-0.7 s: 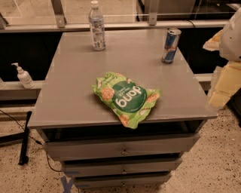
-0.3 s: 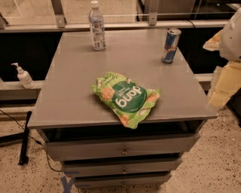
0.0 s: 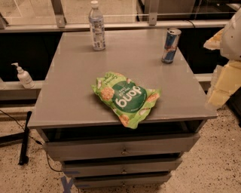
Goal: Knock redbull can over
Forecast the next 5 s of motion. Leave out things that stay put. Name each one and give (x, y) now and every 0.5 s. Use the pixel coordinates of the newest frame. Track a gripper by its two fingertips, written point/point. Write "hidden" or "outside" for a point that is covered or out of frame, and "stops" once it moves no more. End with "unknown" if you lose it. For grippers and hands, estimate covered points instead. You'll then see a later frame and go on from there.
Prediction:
blue and silver Red Bull can: (171, 46) (171, 46) (171, 46) (171, 46) (171, 46) (171, 46) (171, 46) (161, 48) (148, 56) (136, 62) (130, 60)
robot gripper: (208, 107)/(204, 46) (198, 90)/(204, 37) (191, 73)/(205, 26) (185, 58)/(205, 18) (177, 49)/(201, 18) (168, 50)/(190, 26) (160, 56)/(177, 37) (151, 59)/(165, 40) (146, 58)/(156, 36) (145, 56)/(154, 31) (151, 58)/(159, 31)

